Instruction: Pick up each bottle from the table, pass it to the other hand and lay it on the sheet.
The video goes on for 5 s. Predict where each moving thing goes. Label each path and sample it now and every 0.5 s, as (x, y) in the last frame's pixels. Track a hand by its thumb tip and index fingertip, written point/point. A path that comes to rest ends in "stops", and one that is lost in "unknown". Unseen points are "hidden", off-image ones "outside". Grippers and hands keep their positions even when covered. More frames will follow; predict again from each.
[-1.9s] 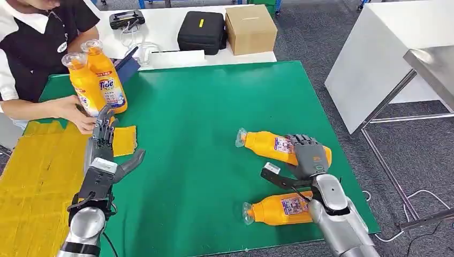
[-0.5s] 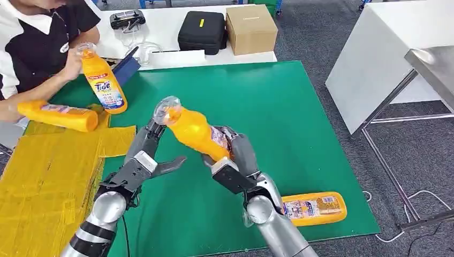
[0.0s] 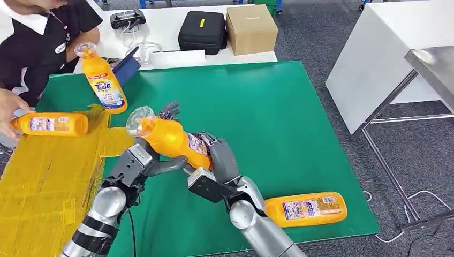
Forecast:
orange detergent bottle: (173, 141) (172, 141) (172, 141) (161, 143) (133, 148) (115, 151) (110, 151) (105, 151) (105, 147) (106, 149) (107, 153)
orange detergent bottle: (48, 124) (56, 121) (55, 113) (59, 103) (71, 89) (77, 81) stops
left robot hand: (187, 159)/(177, 102) (186, 155)/(187, 113) (185, 154)/(183, 116) (176, 156)/(172, 121) (152, 160)/(149, 128) (136, 162)/(134, 132) (130, 164)/(131, 131) (125, 165)/(129, 131) (124, 165)/(126, 130) (135, 163)/(124, 124) (148, 161)/(123, 117)
right robot hand: (183, 166)/(192, 134) (180, 167)/(190, 134) (178, 169)/(187, 131) (187, 170)/(200, 127) (213, 172)/(236, 122) (227, 173)/(255, 118) (220, 174)/(248, 117) (214, 175)/(240, 116) (211, 176)/(236, 116) (216, 189)/(233, 133) (225, 204)/(230, 154)
human hand on the left: (34, 111)/(21, 133) (30, 104)/(21, 118) (21, 87)/(14, 98) (24, 73)/(22, 79) (44, 63)/(51, 60) (58, 56)/(70, 48) (64, 51)/(76, 46) (70, 47)/(81, 43) (74, 47)/(86, 44) stops

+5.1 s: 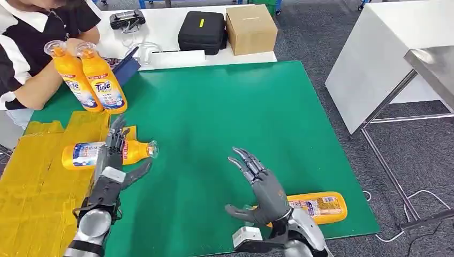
orange detergent bottle: (107, 154) (107, 154) (107, 154) (107, 154) (107, 154) (107, 154) (107, 154) (107, 146) (109, 124) (115, 105) (115, 105)
orange detergent bottle: (298, 209) (298, 209) (297, 208) (297, 208) (297, 207) (296, 206) (292, 197) (273, 183) (256, 154) (223, 148) (179, 163)
left robot hand: (151, 160)/(123, 116) (145, 162)/(116, 116) (138, 164)/(109, 117) (132, 166)/(101, 118) (131, 167)/(100, 120) (130, 168)/(99, 121) (131, 167)/(99, 121) (146, 177)/(127, 130) (173, 193)/(167, 142) (184, 192)/(181, 138) (189, 184)/(187, 132)
right robot hand: (226, 207)/(229, 158) (256, 214)/(254, 167) (286, 220)/(278, 175) (316, 226)/(303, 183) (317, 224)/(305, 182) (318, 222)/(306, 181) (314, 214)/(307, 180) (300, 204)/(290, 168) (278, 184)/(275, 148) (226, 177)/(239, 146) (188, 196)/(196, 160)
human hand on the left: (77, 48)/(88, 46) (77, 48)/(88, 46) (77, 48)/(88, 46) (77, 48)/(88, 46) (65, 31)/(77, 32) (54, 14)/(66, 18) (26, 64)/(43, 83) (96, 126)/(97, 148) (99, 117)/(111, 141) (106, 105)/(129, 120) (95, 99)/(115, 113)

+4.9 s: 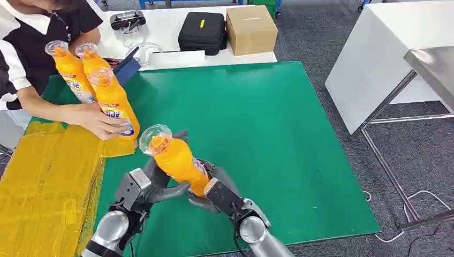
orange detergent bottle: (115, 105) (115, 105) (115, 105) (115, 105) (115, 105) (115, 105) (117, 103) (132, 93) (162, 84) (169, 82) (169, 82)
orange detergent bottle: (179, 163) (175, 161) (171, 158) (157, 154) (128, 148) (110, 151) (112, 145) (116, 141) stops
left robot hand: (189, 185)/(187, 132) (188, 179)/(187, 132) (187, 172)/(181, 134) (173, 165)/(164, 133) (145, 162)/(141, 130) (128, 163)/(131, 134) (121, 163)/(126, 129) (128, 159)/(128, 121) (141, 154)/(113, 109) (145, 183)/(138, 140) (156, 200)/(149, 150)
right robot hand: (189, 197)/(196, 160) (184, 196)/(193, 160) (180, 198)/(190, 156) (188, 194)/(203, 141) (212, 175)/(238, 120) (219, 168)/(250, 111) (220, 167)/(251, 109) (220, 167)/(252, 110) (233, 170)/(270, 116) (251, 180)/(293, 128) (255, 186)/(293, 133)
human hand on the left: (106, 107)/(130, 122) (49, 67)/(55, 76) (39, 43)/(41, 46) (76, 45)/(87, 43) (76, 50)/(88, 48) (77, 51)/(88, 49) (77, 51)/(88, 49) (77, 50)/(88, 48) (77, 52)/(88, 50) (77, 53)/(88, 50) (83, 33)/(91, 38)

